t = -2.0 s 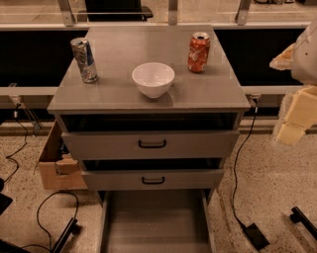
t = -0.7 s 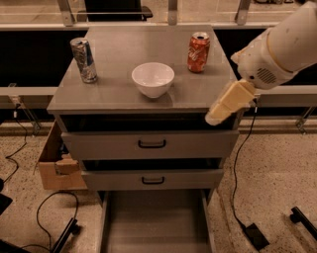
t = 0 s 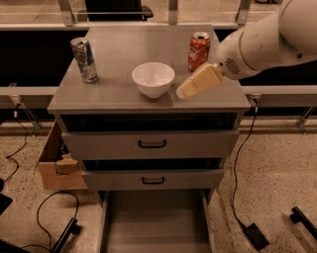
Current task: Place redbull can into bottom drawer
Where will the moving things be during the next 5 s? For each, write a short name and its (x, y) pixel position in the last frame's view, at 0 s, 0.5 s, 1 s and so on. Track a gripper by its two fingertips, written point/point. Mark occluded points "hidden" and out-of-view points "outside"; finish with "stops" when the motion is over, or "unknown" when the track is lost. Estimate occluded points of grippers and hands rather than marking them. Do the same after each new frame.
silver and blue Red Bull can: (85, 60) (85, 60) (85, 60) (85, 60) (85, 60) (85, 60) (85, 60) (84, 60) (84, 60) (86, 59) (99, 55)
robot gripper with yellowish fingers: (179, 94)/(207, 49) (177, 89)/(204, 46) (168, 79)/(195, 41) (130, 60)/(159, 35) (98, 52)/(126, 34) (72, 60)/(98, 43) (57, 62)/(82, 44) (60, 58)/(83, 43) (62, 54)/(83, 43) (71, 52)/(84, 45) (84, 49)/(97, 41)

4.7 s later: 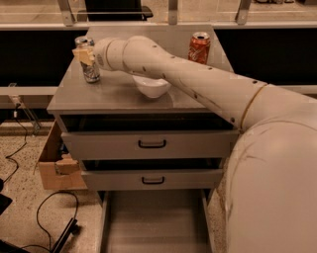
silver and blue Red Bull can: (88, 59) (104, 53) (119, 52) (130, 63) (142, 71) (149, 75) (150, 97) (151, 133) (147, 172) (139, 201) (137, 205)
robot gripper with yellowish fingers: (73, 52)/(85, 45) (89, 47)/(102, 39) (103, 47)/(117, 36) (116, 59)/(130, 45) (127, 70)/(143, 51) (134, 77)/(151, 53) (134, 98)/(152, 75) (137, 135)/(156, 113) (134, 177)/(149, 155) (127, 207)/(139, 185) (125, 212)/(137, 190)

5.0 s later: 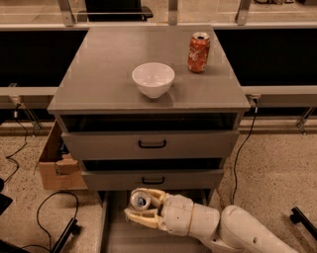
silver and blue Red Bull can: (137, 205) (137, 211) (141, 214) (148, 215) (151, 216) (151, 216) (149, 215) (143, 216) (141, 217) stops
robot gripper with yellowish fingers: (125, 212)/(137, 190) (126, 216)/(138, 196) (131, 219)/(142, 200) (139, 220)/(147, 204) (143, 220)/(150, 205) (144, 220)/(150, 205) (141, 218)/(148, 204) (136, 221)/(142, 206) (135, 221)/(140, 207) (135, 221)/(139, 207) (133, 223)/(137, 207)

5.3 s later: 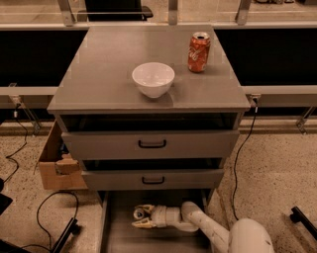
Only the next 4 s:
robot gripper with yellowish fingers: (132, 224)/(136, 207) (135, 235)/(141, 199) (144, 240)/(151, 197) (156, 241)/(164, 198) (168, 243)/(177, 199) (168, 246)/(178, 201) (174, 246)/(184, 200) (186, 240)/(199, 194) (203, 230)/(221, 184)

